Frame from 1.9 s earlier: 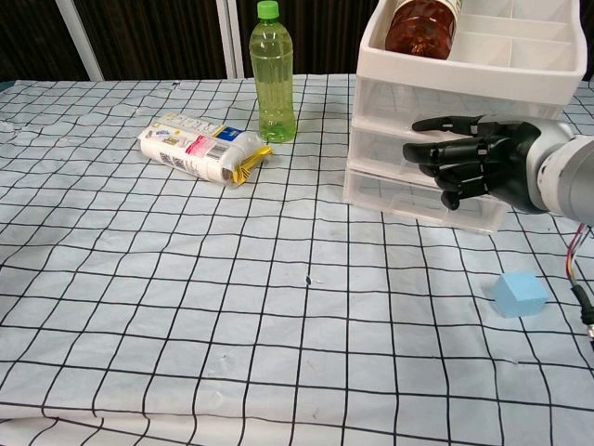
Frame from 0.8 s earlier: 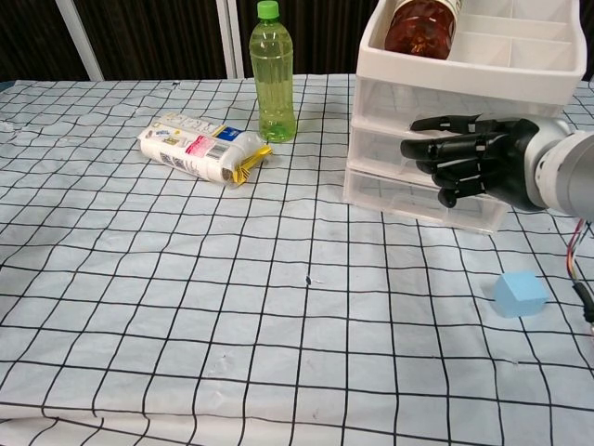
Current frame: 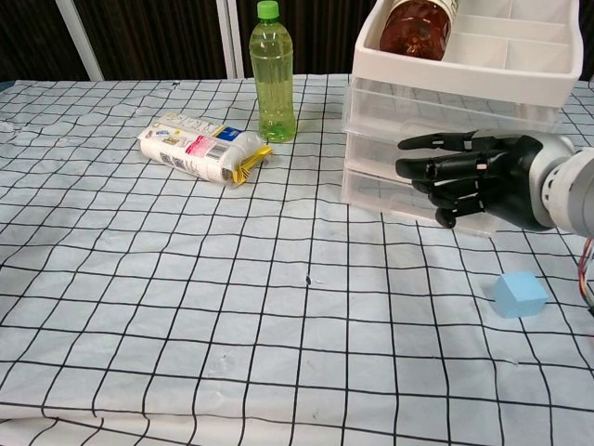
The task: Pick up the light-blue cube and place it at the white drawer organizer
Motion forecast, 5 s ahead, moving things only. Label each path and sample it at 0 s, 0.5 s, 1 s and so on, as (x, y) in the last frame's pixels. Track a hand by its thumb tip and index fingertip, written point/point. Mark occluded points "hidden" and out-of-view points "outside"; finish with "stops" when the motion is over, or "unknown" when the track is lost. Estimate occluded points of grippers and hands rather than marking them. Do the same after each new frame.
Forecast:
clear plastic drawer: (452, 111) (454, 113) (454, 113) (454, 111) (455, 108) (455, 108) (455, 108) (451, 125) stops
black five-fingered robot hand: (397, 167)/(399, 145) (393, 188)/(406, 152) (445, 203)/(431, 140) (481, 164)/(463, 107) (475, 152)/(465, 82) (477, 168)/(468, 99) (478, 168)/(471, 101) (470, 165)/(453, 139) (471, 164)/(462, 94) (569, 118)/(548, 47) outside

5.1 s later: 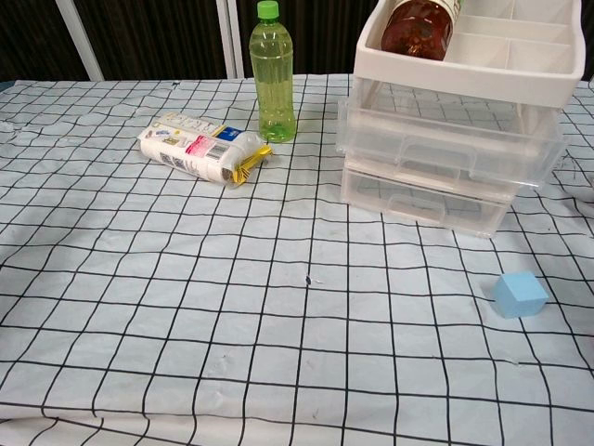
light-blue cube: (520, 294) (520, 294) (520, 294) (520, 294) (520, 294) (521, 303) (524, 260) (551, 113) (548, 58) (534, 63) (528, 66)
black five-fingered robot hand: outside (592, 321)/(573, 254) (525, 320)/(500, 253) (536, 316)/(516, 268) (530, 317)/(514, 273) (524, 319)/(517, 282) (528, 274)/(522, 233) (559, 131)/(554, 77) (547, 71)/(552, 29) (531, 75)/(539, 36) (527, 77)/(532, 39)

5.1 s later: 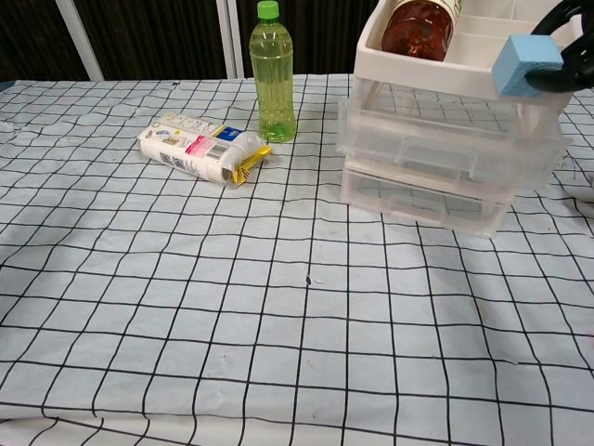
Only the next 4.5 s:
light-blue cube: (527, 66) (519, 90) (512, 125) (508, 151) (508, 151) (508, 151) (509, 138) (509, 125) stops
clear plastic drawer: (453, 128) (453, 128) (453, 128) (453, 128) (453, 128) (453, 128) (454, 117) (455, 103) stops
black five-fingered robot hand: (526, 77)/(531, 39) (519, 101)/(523, 64) (518, 110)/(511, 68) (524, 138)/(538, 114) (484, 176)/(514, 172) (408, 203)/(433, 199) (385, 177)/(407, 175) (400, 157)/(421, 155) (432, 158)/(453, 155) outside

